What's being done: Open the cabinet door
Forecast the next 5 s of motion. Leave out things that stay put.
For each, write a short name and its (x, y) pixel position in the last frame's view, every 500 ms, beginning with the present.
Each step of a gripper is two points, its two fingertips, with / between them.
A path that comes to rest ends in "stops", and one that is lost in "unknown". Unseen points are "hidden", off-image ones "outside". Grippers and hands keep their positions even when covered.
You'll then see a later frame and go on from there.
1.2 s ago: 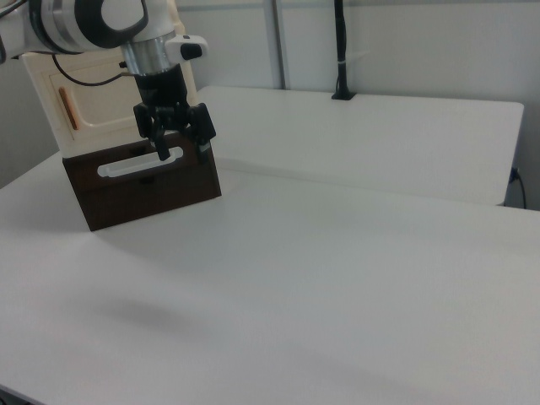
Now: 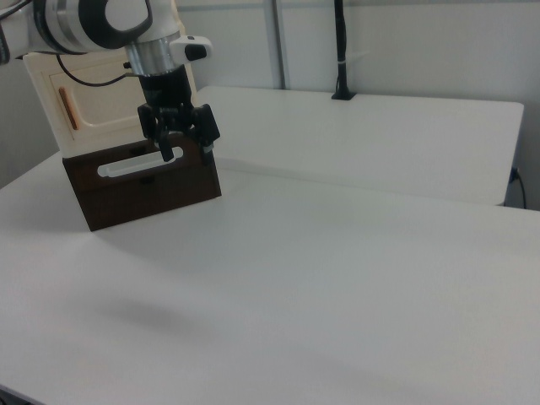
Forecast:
cream cabinet door with orange handle: (119, 95) (119, 95) (119, 95) (119, 95) (119, 95) (119, 95) (119, 95) (119, 95) (122, 97) (132, 101) (142, 105)
gripper: (207, 164)/(171, 160) (187, 159)/(149, 153) (144, 126)/(103, 126) (105, 107)/(63, 112) (95, 100)/(55, 109) (84, 98)/(50, 106) (77, 102)/(55, 107) (75, 101)/(57, 105) (70, 103)/(64, 105) (90, 128)/(70, 131) (112, 94)/(67, 99)

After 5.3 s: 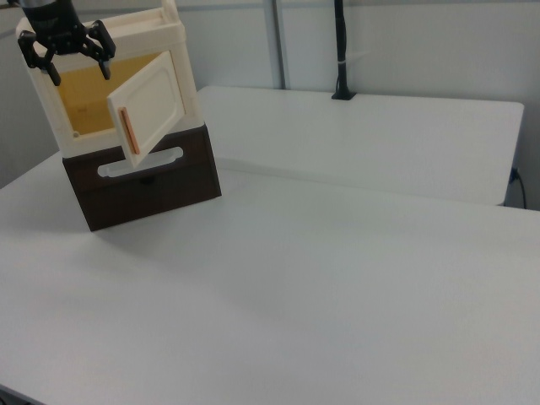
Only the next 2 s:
cream cabinet door with orange handle: (148, 107) (156, 107) (168, 106) (182, 103) (197, 101)
gripper: (107, 78)/(61, 83) (114, 99)/(69, 103) (155, 102)/(112, 105) (170, 129)/(130, 130) (197, 147)/(159, 145)

